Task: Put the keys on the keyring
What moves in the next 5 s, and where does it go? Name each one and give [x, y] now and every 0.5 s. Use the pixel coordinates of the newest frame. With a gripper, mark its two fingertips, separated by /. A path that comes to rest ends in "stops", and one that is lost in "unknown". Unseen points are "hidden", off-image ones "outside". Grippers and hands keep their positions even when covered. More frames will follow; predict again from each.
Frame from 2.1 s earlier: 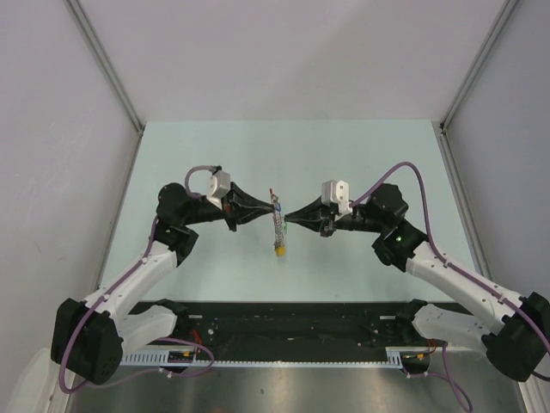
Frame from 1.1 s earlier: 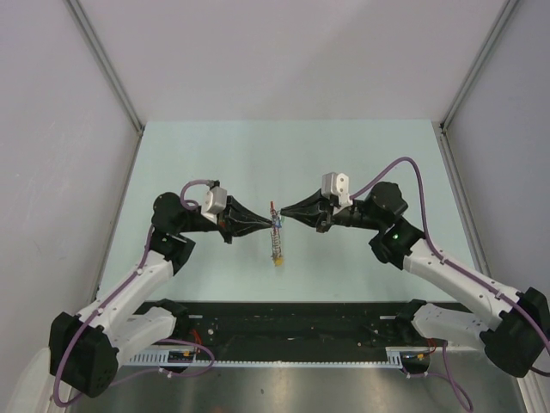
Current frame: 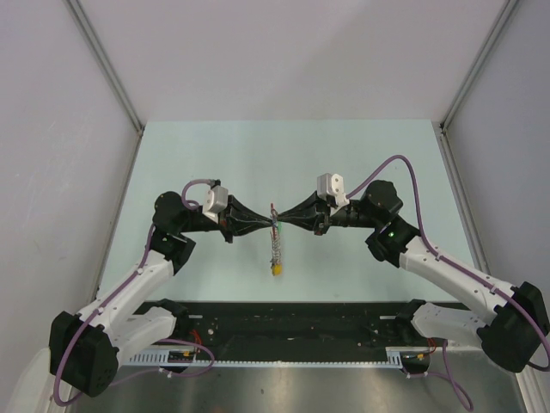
keyring holder with red handle and yellow tags: [275, 240] [275, 239] [275, 238] [276, 237] [276, 233] [270, 231] [252, 236] [255, 244] stops
key with green tag: [279, 225] [279, 225] [278, 225] [278, 226] [279, 228] [287, 223] [318, 238] [318, 245] [315, 247] stops
robot's left gripper: [272, 222]/[272, 222] [272, 222]/[272, 222] [272, 222]/[272, 222] [272, 222]/[272, 222] [272, 217]/[272, 217] [267, 214]/[267, 214] [250, 219]/[250, 219] [249, 226]/[249, 226] stops
robot's right gripper: [277, 217]/[277, 217] [277, 217]/[277, 217] [276, 218]/[276, 218] [276, 218]/[276, 218] [276, 220]/[276, 220] [283, 216]/[283, 216] [318, 231]/[318, 231] [317, 238]/[317, 238] [312, 236]/[313, 235] [317, 244]/[321, 242] [313, 242]/[318, 240]

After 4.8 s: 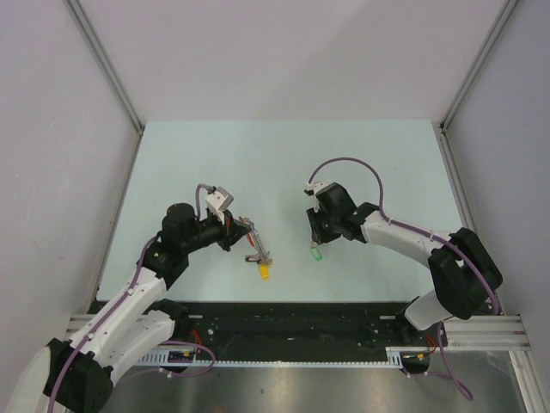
robot's right gripper: [314, 239]/[319, 236] [311, 245]/[316, 243] [312, 246]/[314, 245] [312, 244]/[317, 243] [310, 246]/[315, 245] [311, 245]/[311, 245] [312, 239]/[312, 239] [313, 241]/[320, 238] [309, 237]/[314, 235] [310, 240]/[314, 239] [311, 240]/[312, 240]

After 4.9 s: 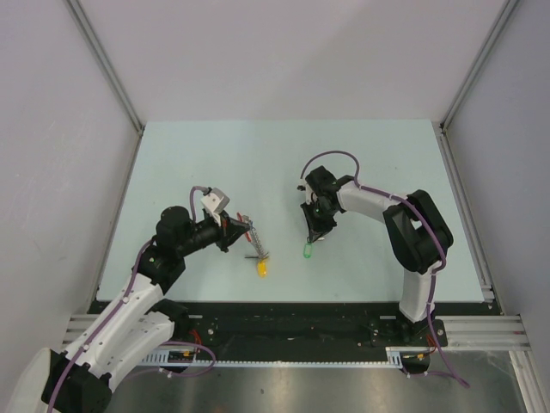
keyring holder with red handle and yellow tags: [255, 244] [255, 244] [255, 244] [256, 244] [258, 245] [262, 246] [265, 247] stops
key with green tag: [309, 247] [309, 247] [309, 233] [308, 229] [300, 225] [289, 225] [278, 225] [272, 227] stops
robot's left gripper: [249, 226]/[249, 226] [249, 226]/[249, 226] [249, 226]/[249, 226] [249, 226]/[249, 226] [252, 229]/[252, 229] [257, 231]/[257, 231] [262, 232]/[262, 232] stops
robot's right gripper: [312, 240]/[312, 240] [311, 241]/[311, 241] [311, 228]/[311, 228] [311, 224]/[311, 224] [302, 220]/[302, 220] [290, 215]/[290, 215] [279, 219]/[279, 219] [271, 221]/[271, 221] stops

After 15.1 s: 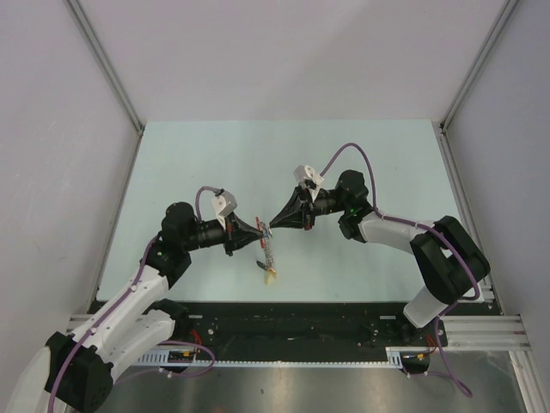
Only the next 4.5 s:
keyring holder with red handle and yellow tags: [266, 250] [268, 251] [270, 251] [268, 245] [266, 242] [266, 239] [266, 238] [269, 240] [277, 247] [278, 251]
key with green tag: [269, 231] [268, 233] [269, 235] [271, 236] [270, 238] [270, 235] [271, 232] [275, 231] [284, 233] [287, 236]
robot's left gripper: [263, 234]/[263, 234] [264, 235]/[264, 235] [264, 233]/[264, 233] [263, 229]/[263, 229] [264, 226]/[264, 226] [263, 223]/[263, 223] [263, 223]/[263, 223] [263, 223]/[263, 223] [256, 212]/[262, 221] [270, 221]/[271, 231]
robot's right gripper: [269, 224]/[269, 224] [267, 228]/[267, 228] [269, 229]/[269, 229] [271, 229]/[271, 229] [268, 232]/[268, 231] [267, 231]/[268, 225] [266, 228]/[267, 223] [269, 223]/[269, 223] [278, 226]/[278, 226] [281, 231]/[281, 231]

